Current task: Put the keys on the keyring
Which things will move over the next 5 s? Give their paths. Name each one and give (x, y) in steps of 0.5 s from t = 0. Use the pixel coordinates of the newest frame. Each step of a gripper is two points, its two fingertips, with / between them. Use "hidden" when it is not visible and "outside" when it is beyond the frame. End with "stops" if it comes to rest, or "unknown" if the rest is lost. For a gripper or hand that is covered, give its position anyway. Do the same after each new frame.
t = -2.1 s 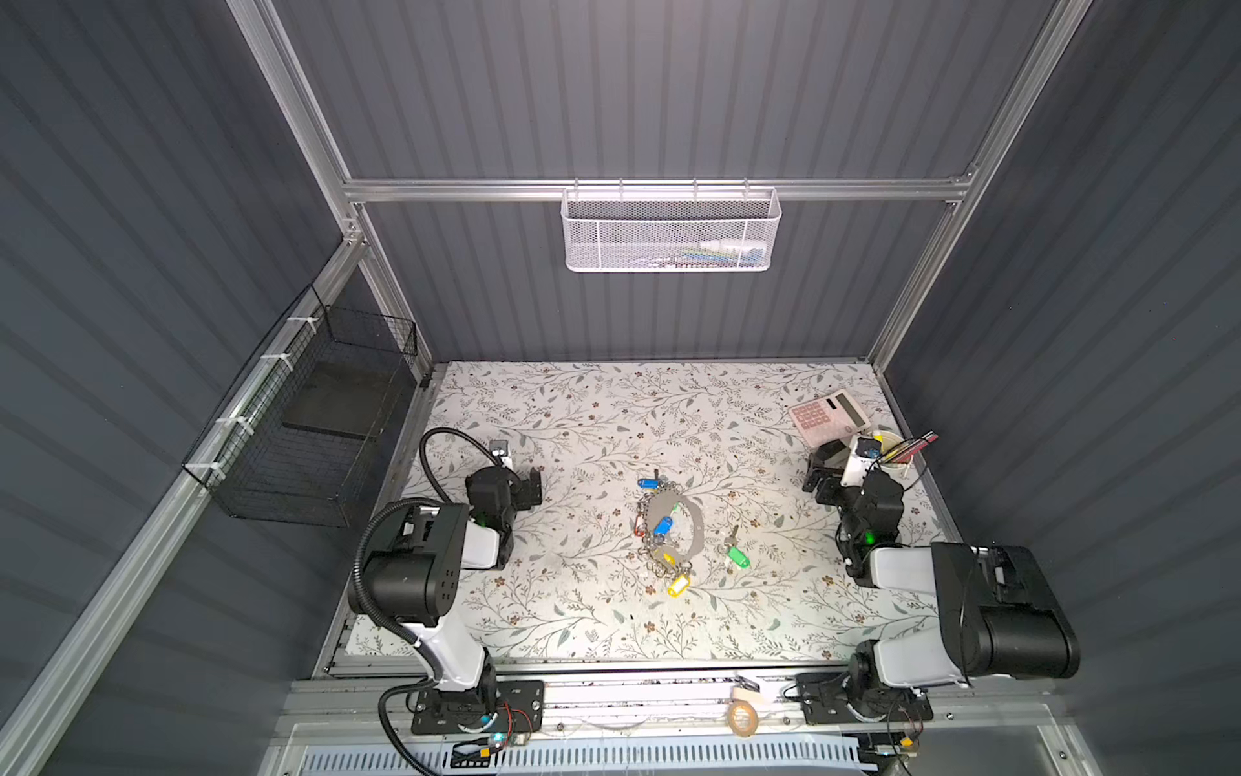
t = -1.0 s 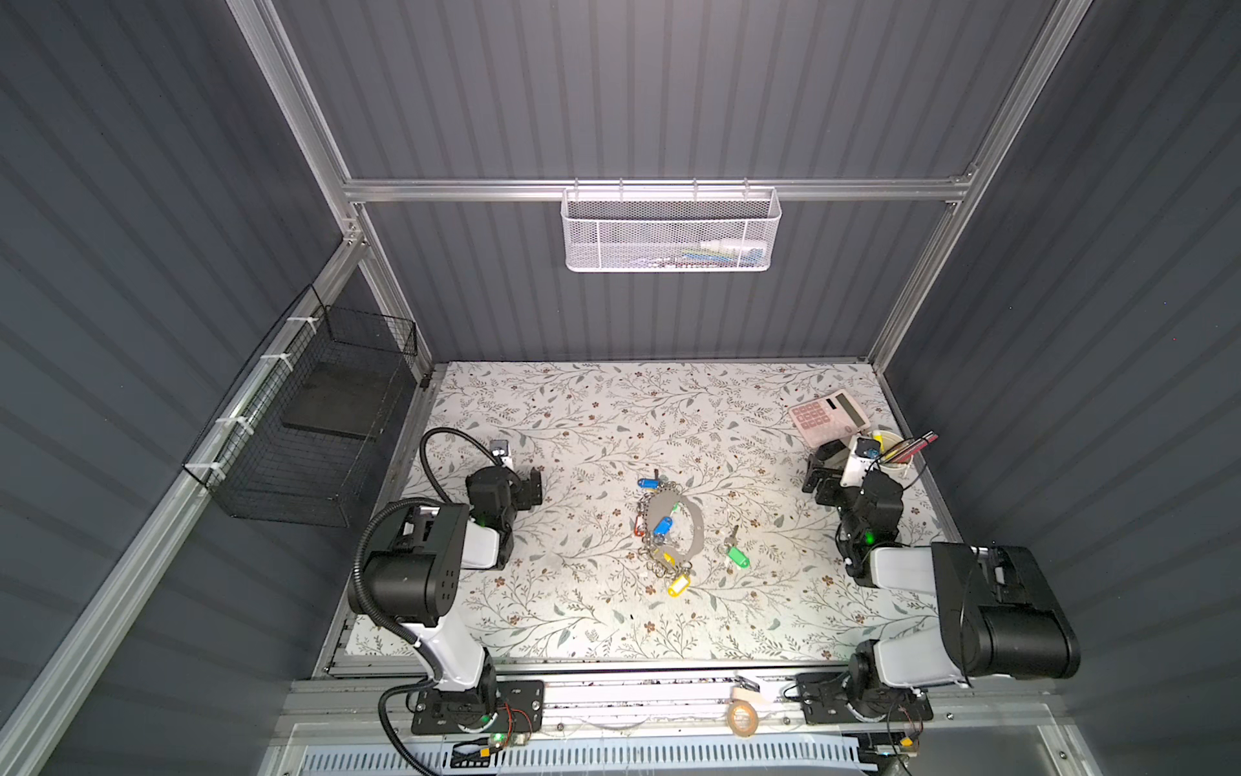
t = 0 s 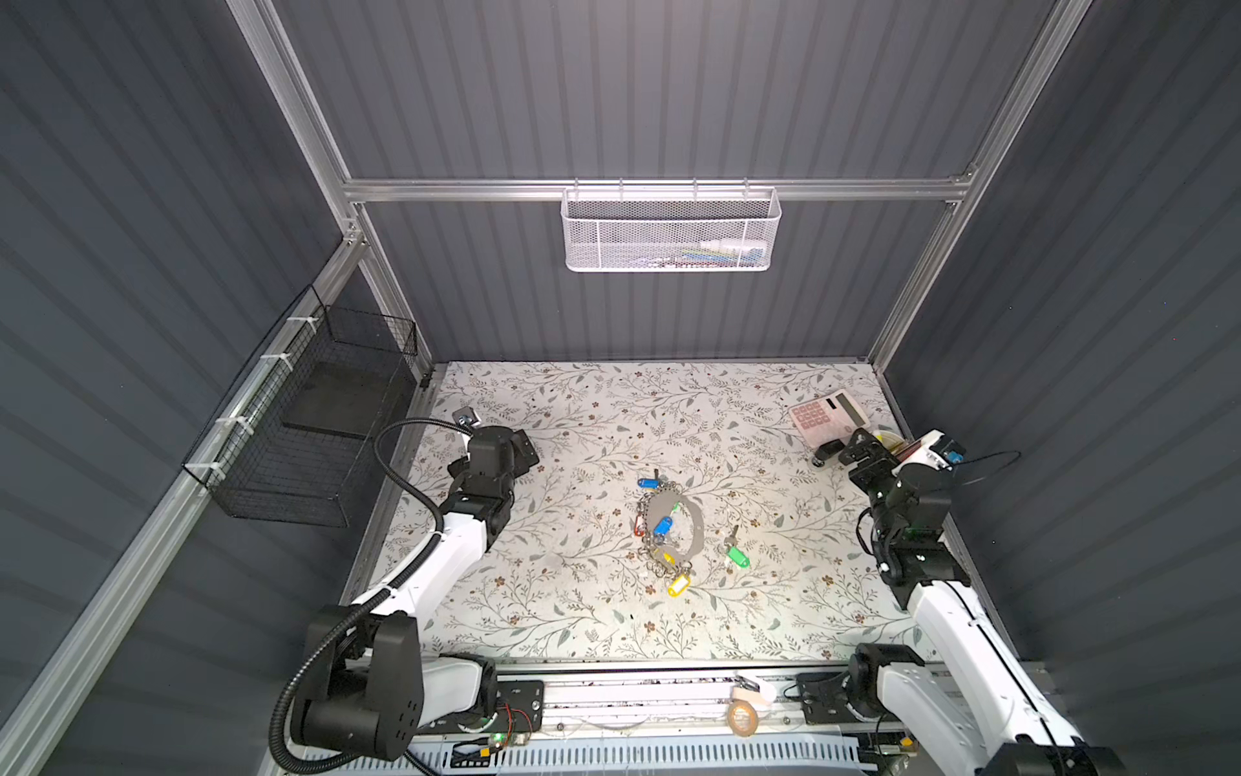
large metal keyring with tagged keys: (669, 530) (669, 530) (669, 530) (669, 530) (669, 530) (669, 530) (669, 530) (669, 530) (654, 513) (628, 485) (633, 509)
robot's left gripper: (473, 457)/(518, 436) (576, 485)/(601, 475) (629, 504)/(639, 497) (633, 512)/(641, 505) (637, 513)/(642, 509) (638, 515)/(642, 511) (638, 519)/(640, 517) (642, 513)/(642, 513) (632, 485)/(632, 485) (620, 448)/(621, 448) (619, 480)/(619, 480)
robot's right gripper: (860, 429)/(897, 459) (734, 461)/(774, 469) (702, 484)/(741, 485) (699, 482)/(737, 484) (696, 487)/(734, 489) (696, 488)/(733, 490) (696, 488)/(734, 491) (696, 488)/(734, 491) (697, 487)/(734, 489) (698, 482)/(736, 484) (697, 480)/(732, 479)

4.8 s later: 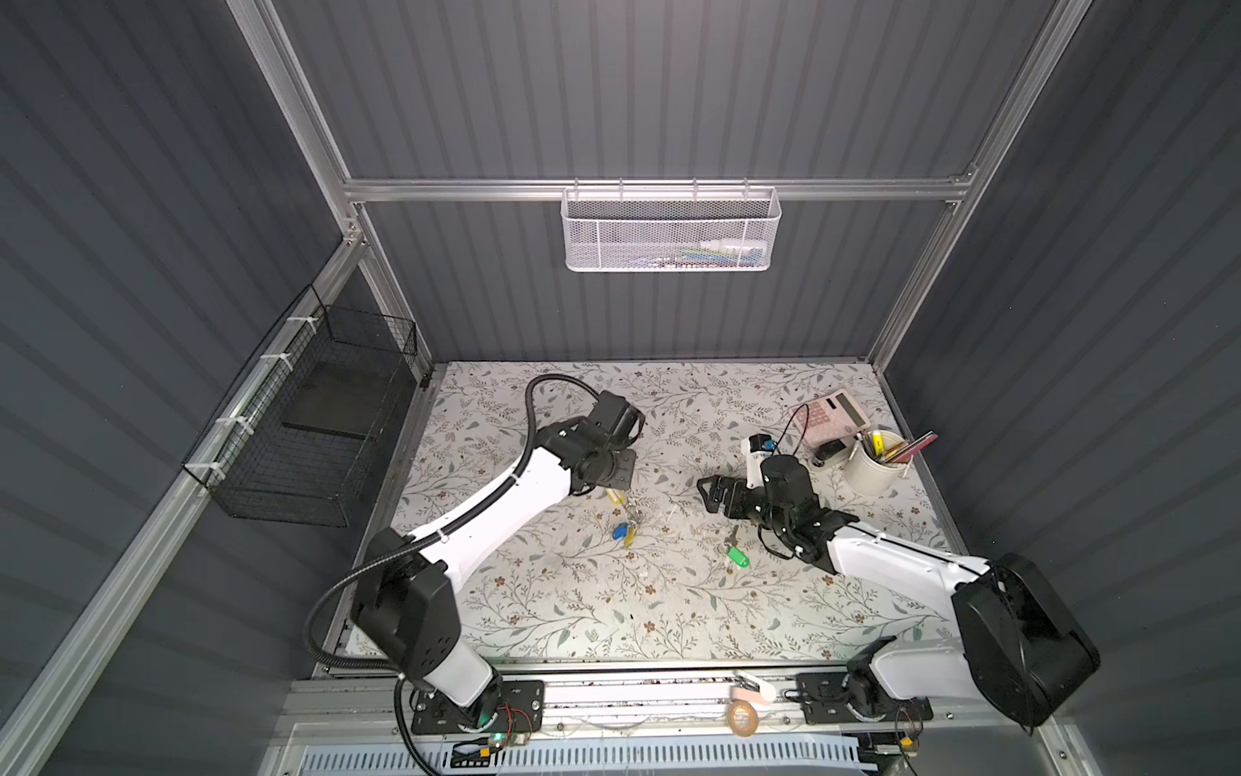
large metal keyring with tagged keys: (620, 502) (652, 518) (663, 526) (661, 530) (655, 530) (638, 532) (654, 533) (664, 532) (671, 522) stops
robot's left gripper: (614, 468)/(614, 468) (643, 491)/(643, 491) (647, 499)/(647, 499) (646, 503)/(646, 503) (644, 501)/(644, 501) (642, 499)/(642, 499) (654, 505)/(654, 505) (660, 500)/(660, 500) (664, 493)/(664, 493) stops
robot's right gripper: (699, 480)/(736, 482) (686, 483)/(717, 477) (669, 489)/(681, 484) (662, 485)/(672, 482) (654, 494)/(661, 490) (650, 499)/(655, 496) (654, 497)/(658, 495) (668, 496)/(672, 492) (662, 499)/(664, 494) (675, 491)/(675, 483) (678, 486)/(679, 480)

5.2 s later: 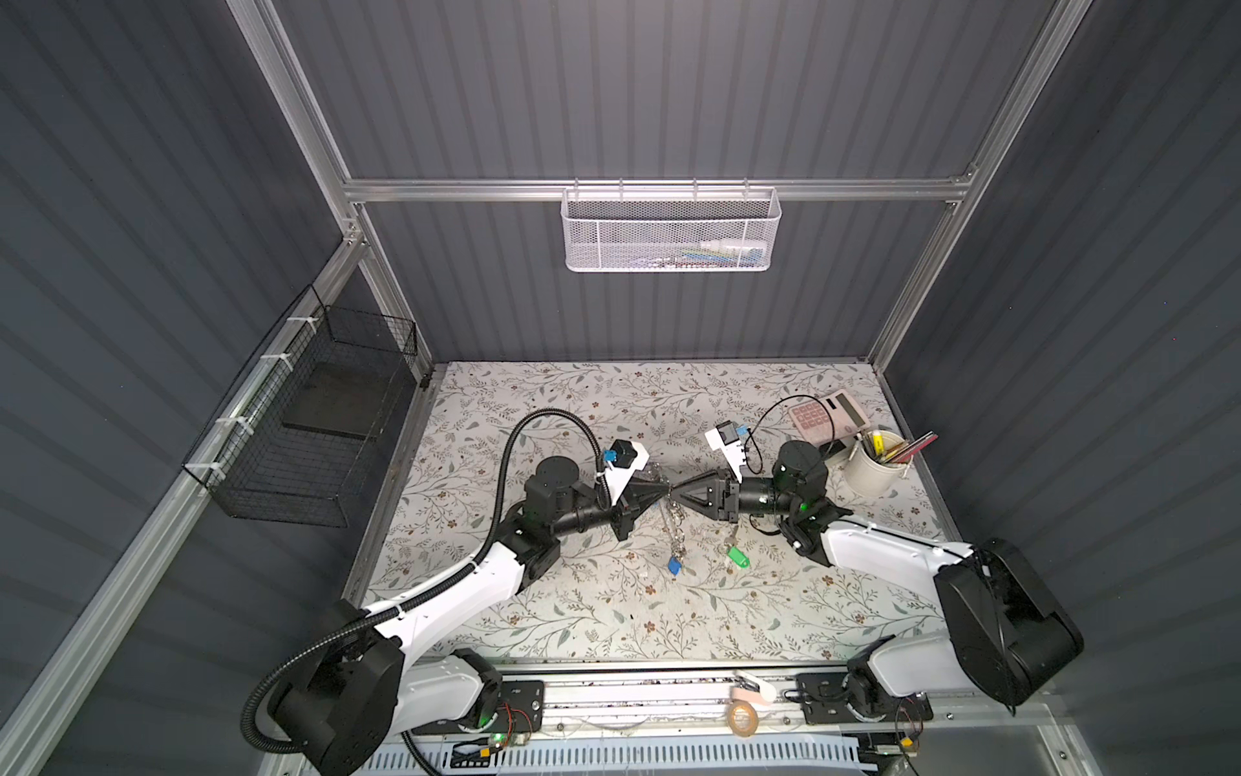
robot's left gripper: (666, 488)/(666, 488) (669, 484)/(670, 484) (672, 483)/(672, 483) (671, 477)/(672, 479) (639, 454)/(646, 461) (654, 470)/(660, 477) (665, 478)/(669, 483) (669, 476)/(669, 476) (670, 474)/(670, 474) (672, 471)/(672, 471) (673, 489)/(673, 489)
robot's right gripper: (672, 496)/(672, 491) (671, 495)/(671, 493) (671, 493)/(671, 492) (673, 491)/(673, 491) (673, 484)/(673, 484) (673, 483)/(673, 482) (673, 483)/(673, 483) (673, 483)/(673, 483) (693, 471)/(695, 466) (695, 483)/(699, 471) (685, 486)/(688, 477)

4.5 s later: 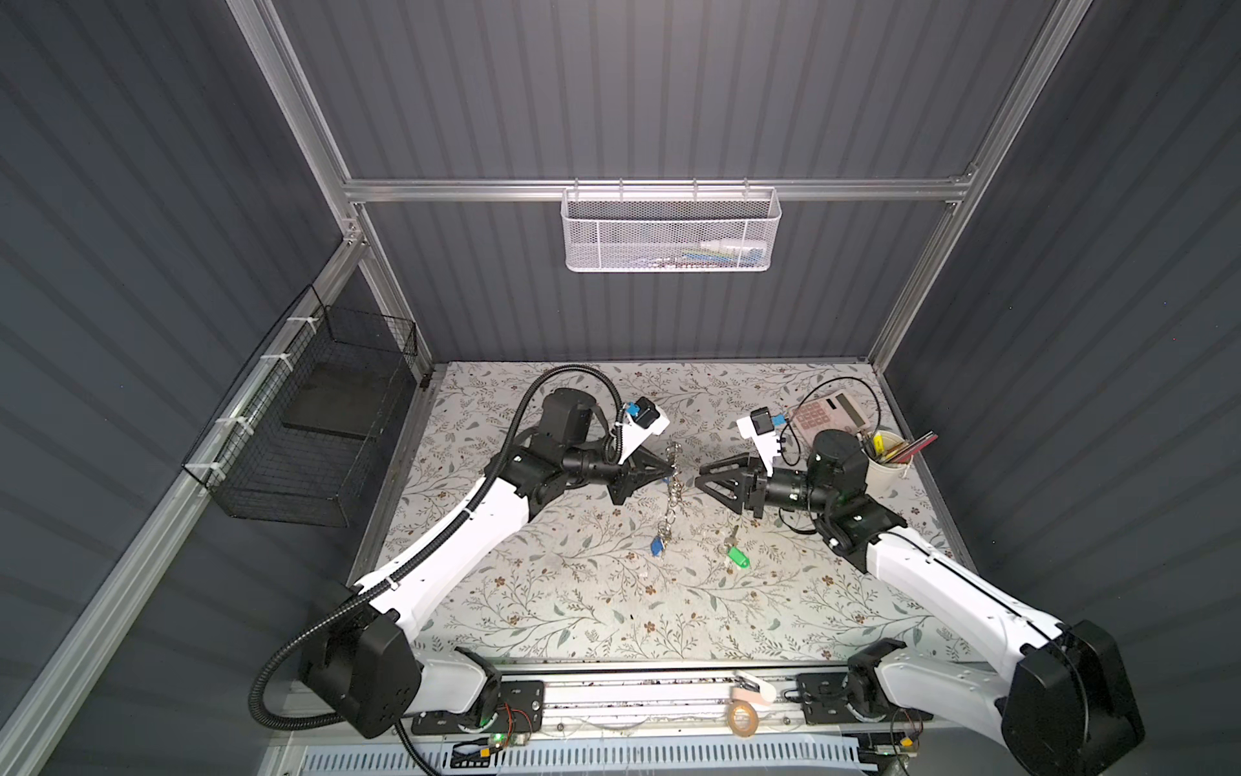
robot's left gripper: (672, 471)/(672, 471) (673, 489)/(673, 489) (674, 492)/(674, 492) (673, 493)/(674, 493) (673, 492)/(673, 492) (674, 485)/(674, 485) (674, 485)/(674, 486) (672, 491)/(672, 491) (655, 462)/(662, 476) (646, 472)/(654, 486) (667, 489)/(670, 499)
robot's right gripper: (695, 483)/(699, 471) (685, 486)/(688, 477) (678, 487)/(680, 481) (675, 489)/(676, 487) stops

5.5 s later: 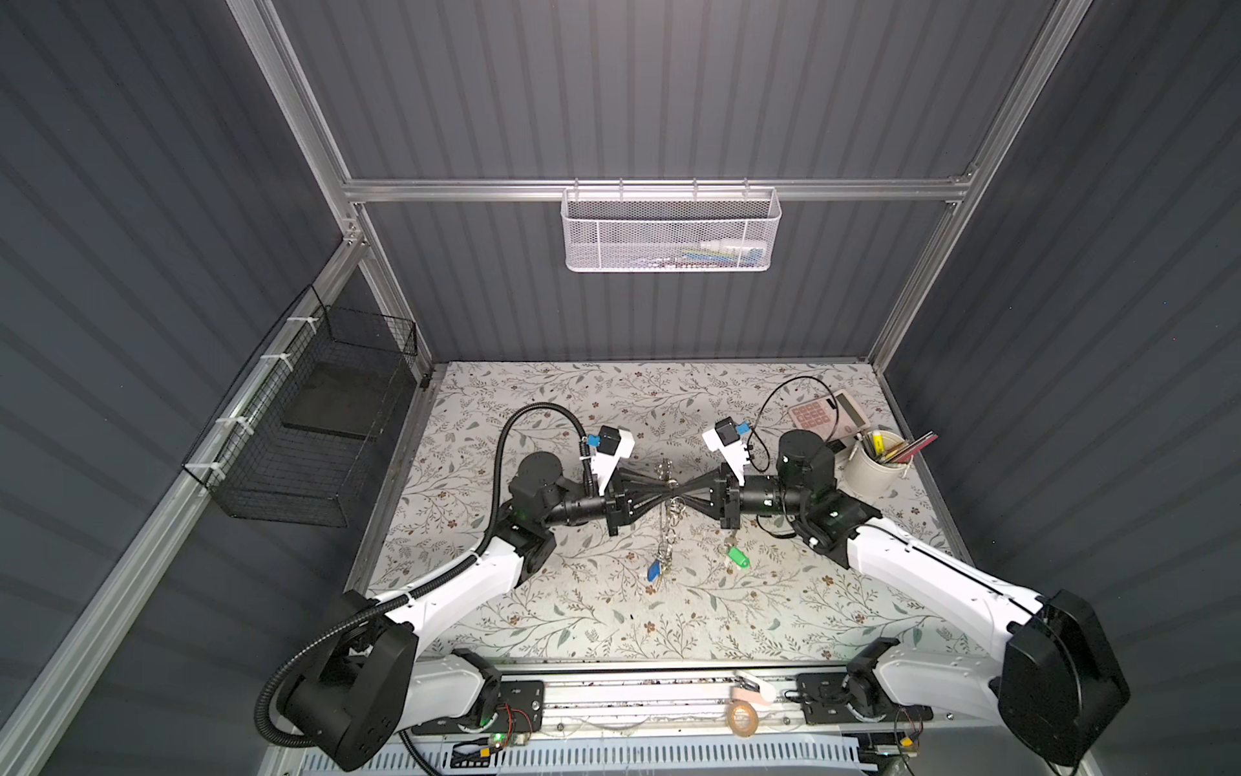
robot's left gripper: (669, 488)/(671, 493) (672, 487)/(672, 487) (671, 482)/(671, 482) (673, 488)/(673, 488) (671, 495)/(671, 495) (671, 494)/(671, 494) (674, 495)/(674, 495) (675, 495)/(675, 495) (676, 486)/(677, 490) (638, 458)/(648, 477) (643, 470)/(651, 482)
robot's right gripper: (671, 494)/(671, 494) (672, 493)/(672, 493) (688, 499)/(691, 487) (687, 499)/(691, 487) (701, 481)/(705, 470) (681, 500)/(682, 491) (678, 500)/(678, 495) (676, 499)/(676, 499) (676, 495)/(676, 495) (677, 493)/(677, 493) (680, 479)/(680, 478)

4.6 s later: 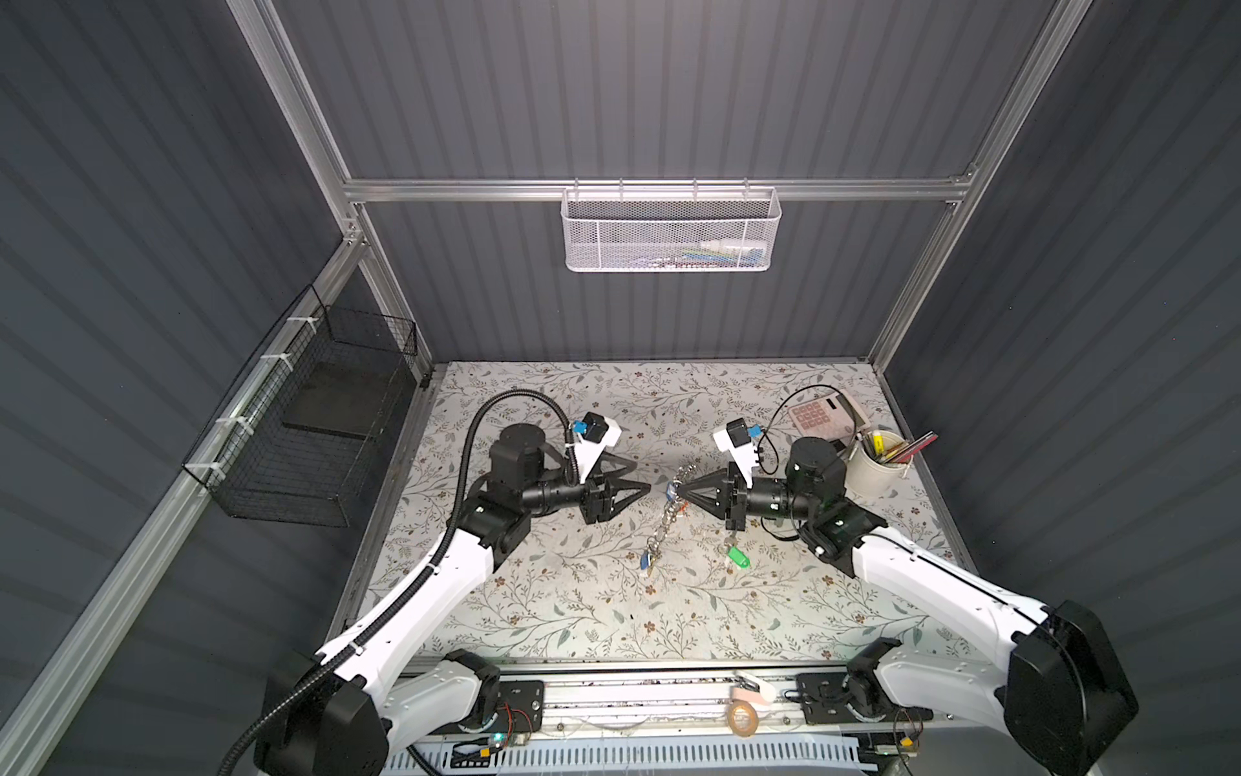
large metal keyring with tagged keys: (667, 514) (670, 506) (673, 499) (672, 501) (675, 501) (672, 501) (668, 502) (664, 504) (667, 503) (688, 499) (689, 501)
robot's left gripper: (636, 465)/(648, 485) (646, 476)/(653, 487) (659, 473)/(665, 482) (664, 472)/(669, 480) (669, 476)/(671, 482) (669, 474)/(672, 480) (671, 469)/(673, 473) (672, 471)/(672, 471) (674, 471)/(674, 471) (690, 465)/(690, 465) (691, 462)/(691, 462)
robot's right gripper: (678, 491)/(678, 490) (681, 474)/(681, 474) (677, 473)/(677, 473) (674, 475)/(674, 475) (674, 476)/(674, 476) (673, 475)/(673, 475) (670, 479)/(670, 479) (670, 480)/(670, 480) (671, 481)/(672, 479) (703, 475)/(704, 465) (723, 466)/(723, 460)

